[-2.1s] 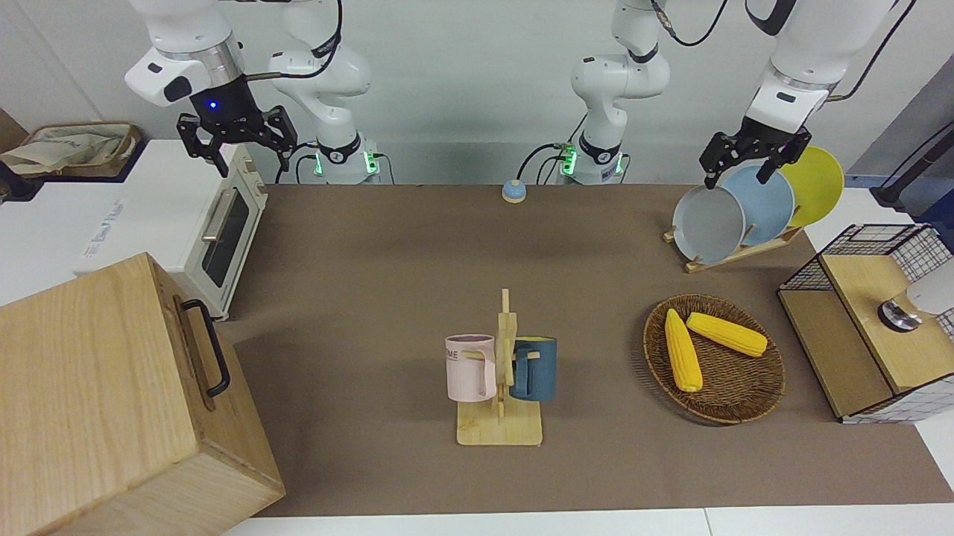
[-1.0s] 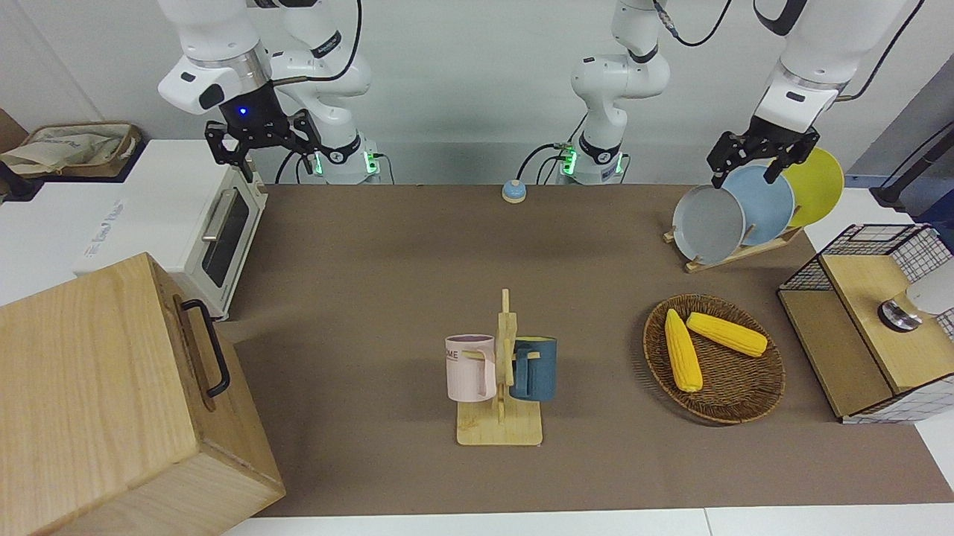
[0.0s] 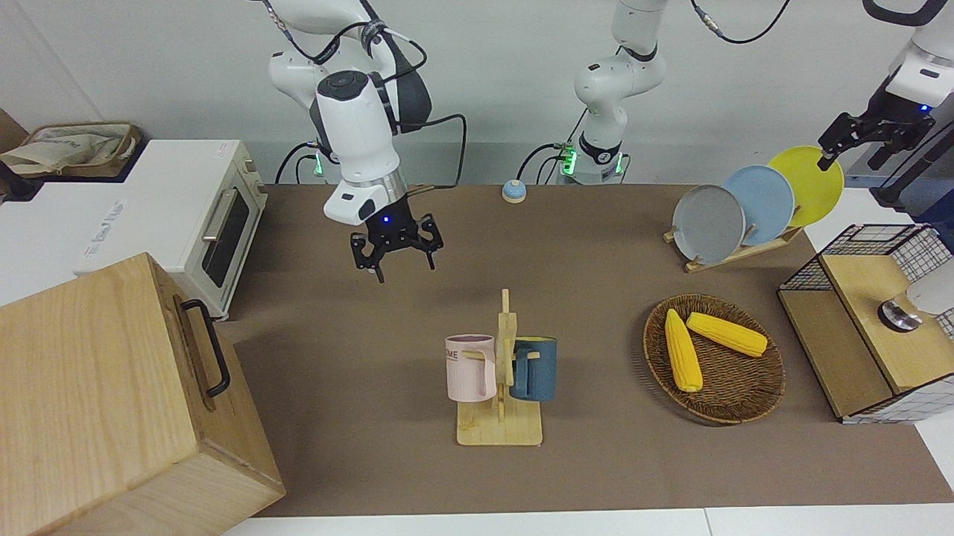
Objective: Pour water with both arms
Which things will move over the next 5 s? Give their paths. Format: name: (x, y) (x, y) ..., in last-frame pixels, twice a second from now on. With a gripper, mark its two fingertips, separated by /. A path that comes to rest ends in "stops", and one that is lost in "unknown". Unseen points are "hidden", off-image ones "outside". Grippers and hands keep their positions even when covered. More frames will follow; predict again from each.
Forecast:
pink mug: (471, 368) (471, 368) (471, 368) (471, 368) (471, 368) (470, 368) (466, 368) (461, 368) (443, 368) (415, 364) (388, 352)
white bottle with silver cap: (927, 295) (927, 295) (927, 295) (927, 295) (927, 295) (927, 295) (927, 295) (927, 295) (927, 295) (929, 284) (934, 262)
left gripper: (382, 283)/(432, 270) (402, 306)/(451, 290) (417, 322)/(465, 303) (426, 340)/(473, 320) (433, 357)/(469, 339) (441, 360)/(452, 346) (437, 362)/(443, 350) (433, 364)/(439, 352) (415, 364)/(421, 352) (387, 358)/(393, 346) (362, 346)/(368, 335)
right gripper: (823, 170)/(873, 168) (867, 181)/(911, 180) (904, 210)/(942, 205) (920, 237)/(952, 228) (920, 263)/(952, 252) (921, 283)/(948, 269) (921, 296)/(941, 279) (924, 301)/(938, 284) (926, 304)/(938, 286) (932, 292)/(942, 274) (943, 267)/(948, 250)

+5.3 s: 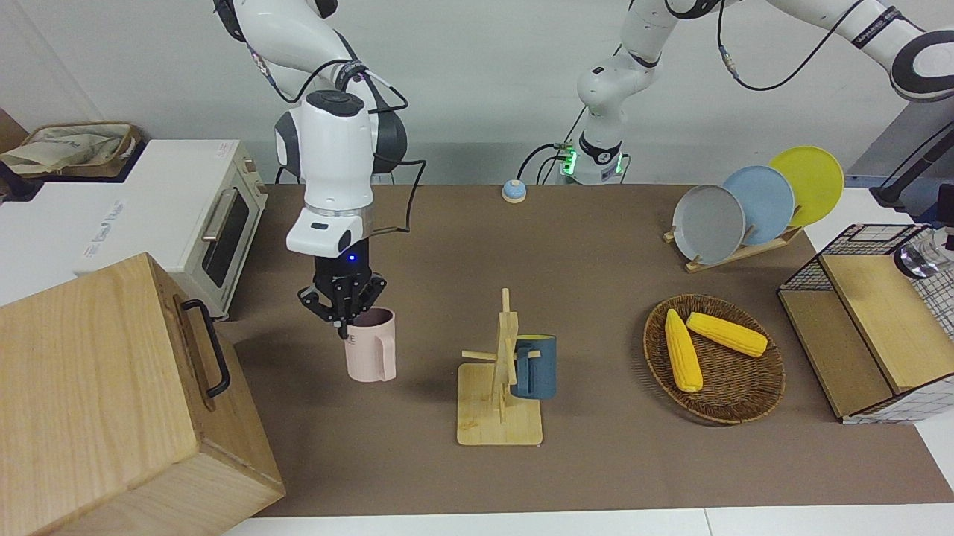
pink mug: (370, 344) (383, 287) (455, 258) (523, 263) (556, 264) (565, 269) stops
white bottle with silver cap: (938, 247) (903, 216) (838, 196) (775, 195) (751, 199) (747, 201) (740, 204) (703, 213) (649, 212) (603, 212) (593, 212)
left gripper: (344, 338)/(350, 328) (360, 282)/(367, 272) (436, 251)/(444, 245) (505, 254)/(514, 250) (538, 255)/(547, 250) (540, 258)/(561, 256) (528, 254)/(571, 256) (512, 241)/(557, 244) (413, 239)/(464, 242) (308, 237)/(365, 240) (229, 219)/(291, 220)
right gripper: (950, 250)/(952, 234) (901, 227)/(914, 206) (816, 213)/(844, 192) (751, 213)/(784, 195) (729, 216)/(763, 196) (725, 217)/(759, 198) (719, 220)/(753, 201) (681, 226)/(717, 210) (628, 224)/(665, 210) (581, 222)/(621, 210) (571, 220)/(613, 212)

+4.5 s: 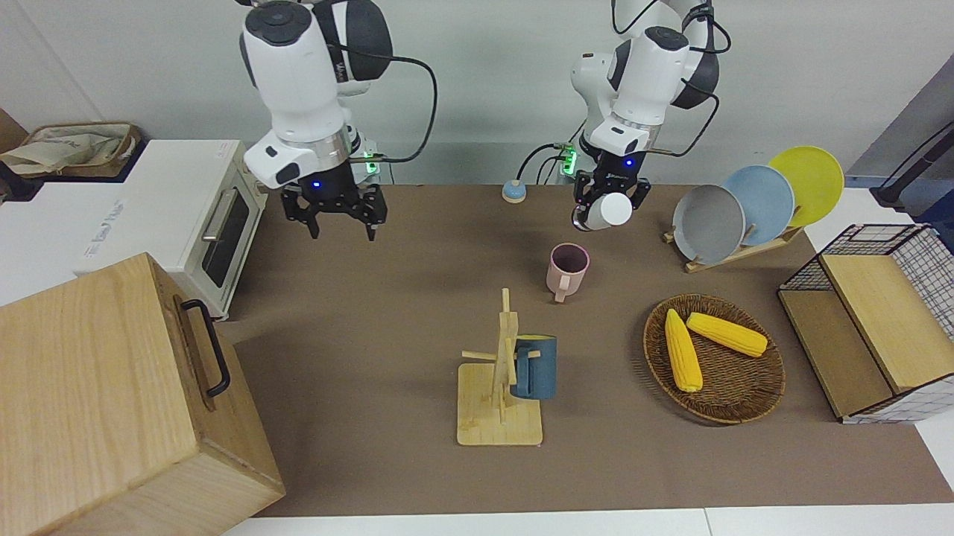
white bottle with silver cap: (604, 211) (593, 212) (587, 211) (584, 218) stops
left gripper: (315, 238)/(371, 241) (231, 220)/(292, 221) (211, 211)/(274, 211) (219, 211)/(281, 211) (232, 210)/(295, 208) stops
right gripper: (581, 222)/(622, 210) (571, 221)/(613, 212) (566, 216)/(608, 211) (563, 220)/(603, 217) (559, 226)/(599, 223) (559, 219)/(598, 217) stops

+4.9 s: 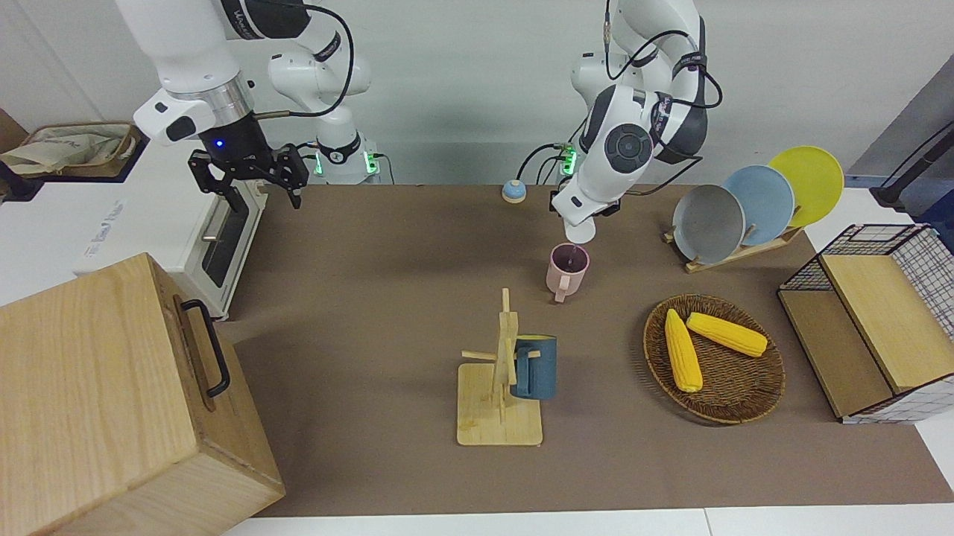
white bottle with silver cap: (580, 222) (581, 218) (584, 218) (588, 219) (601, 222) (677, 224) (764, 213) (855, 207) (916, 216) (931, 238) (933, 261)
right gripper: (560, 217)/(599, 216) (560, 215)/(601, 213) (563, 219)/(604, 215) (566, 224)/(607, 218) (579, 230)/(619, 221) (658, 238)/(690, 221) (745, 230)/(773, 210) (839, 224)/(862, 202) (912, 225)/(927, 204) (937, 239)/(948, 222) (939, 262)/(950, 245)

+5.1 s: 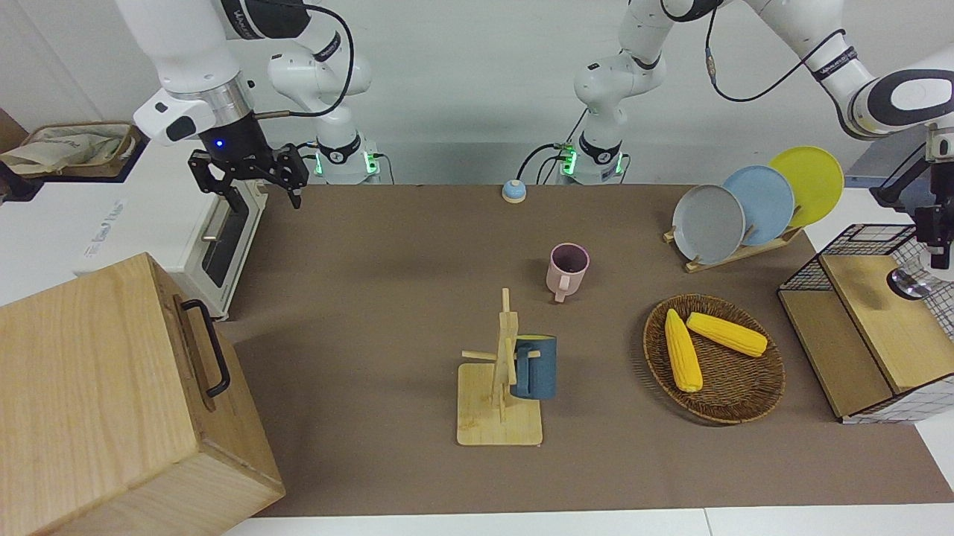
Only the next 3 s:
white bottle with silver cap: (933, 266) (932, 278) (930, 290) stops
right gripper: (939, 268)/(950, 252) (935, 283)/(947, 266) (931, 299)/(944, 281) (934, 290)/(948, 275) (938, 278)/(952, 265) (925, 233)/(951, 225) (885, 205)/(933, 201)

